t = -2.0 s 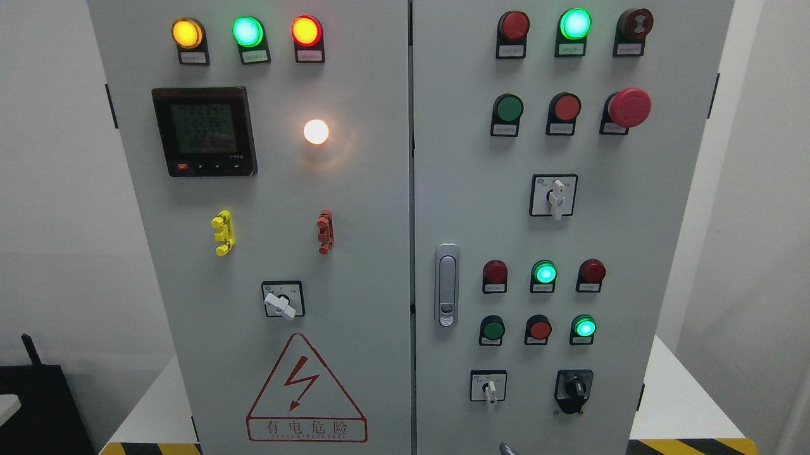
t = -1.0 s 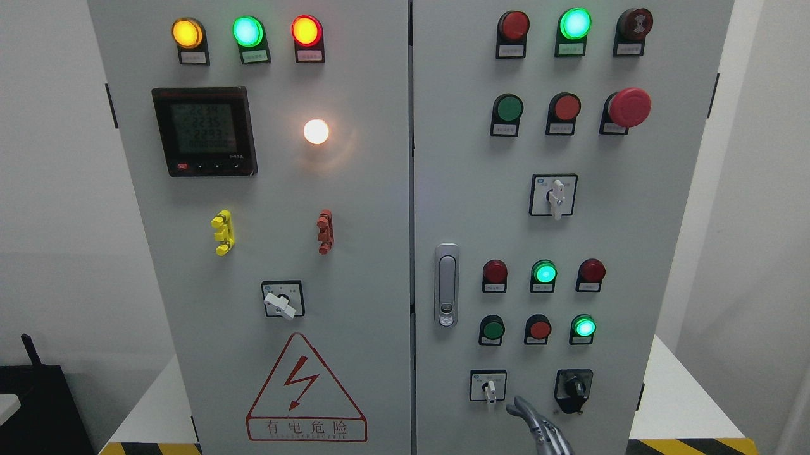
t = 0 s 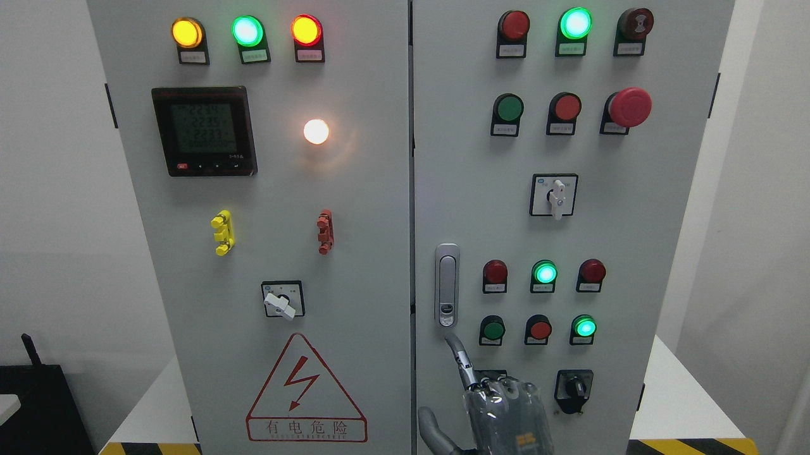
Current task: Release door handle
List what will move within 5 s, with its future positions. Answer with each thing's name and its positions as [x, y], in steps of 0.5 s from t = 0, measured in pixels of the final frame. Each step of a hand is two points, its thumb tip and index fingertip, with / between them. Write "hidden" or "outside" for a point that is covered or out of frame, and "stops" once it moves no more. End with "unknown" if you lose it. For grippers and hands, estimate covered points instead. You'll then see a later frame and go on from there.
five-fingered robot hand: [424, 409]/[447, 334] [422, 395]/[445, 322] [425, 392]/[447, 320] [426, 391]/[448, 320] [426, 393]/[447, 321] [425, 394]/[446, 321] [424, 395]/[446, 321] [424, 394]/[446, 320] [425, 390]/[448, 317] [426, 386]/[449, 324] [428, 382]/[450, 349]

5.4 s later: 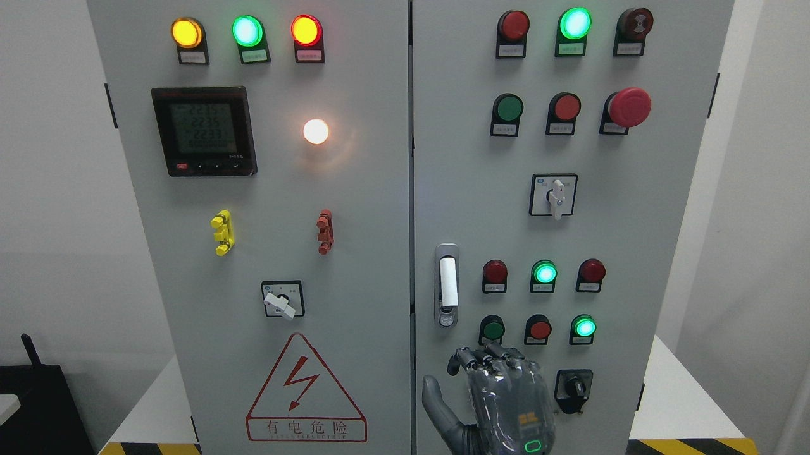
five-fingered robot hand: [429, 378]/[452, 369] [433, 350]/[468, 367] [435, 329]/[475, 355] [433, 320]/[472, 348] [433, 315]/[472, 342] [435, 312]/[474, 339] [437, 310]/[475, 337] [440, 308]/[476, 336] [443, 306]/[478, 337] stops

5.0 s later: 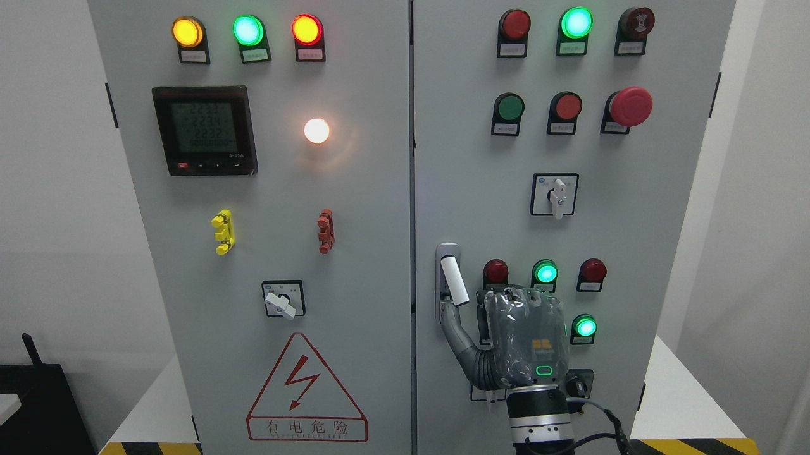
five-fingered robot hand: [448, 303]/[485, 337] [453, 302]/[488, 336] [458, 301]/[492, 336] [462, 300]/[495, 334] [466, 297]/[499, 332] [470, 295]/[502, 330] [474, 294]/[505, 326] [478, 292]/[509, 323] [480, 290]/[512, 320] stops

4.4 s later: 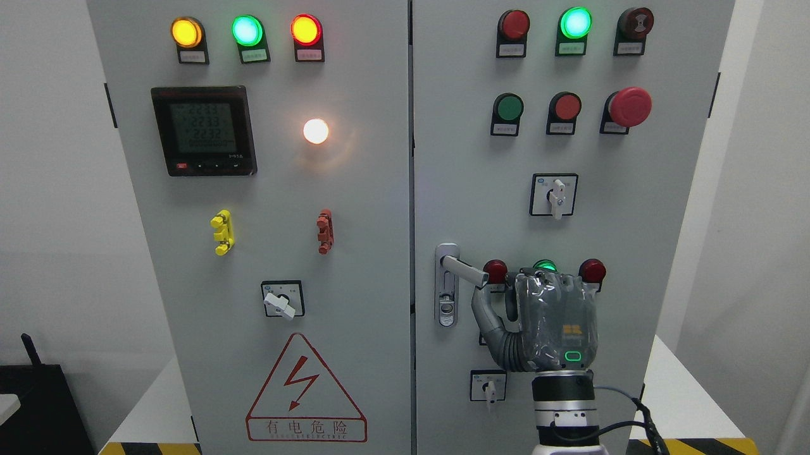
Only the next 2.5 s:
five-fingered robot hand: [481, 287]/[513, 317] [480, 284]/[513, 315] [482, 287]/[514, 320] [488, 314]/[518, 351] [520, 337]/[538, 345] [533, 351]/[547, 315]

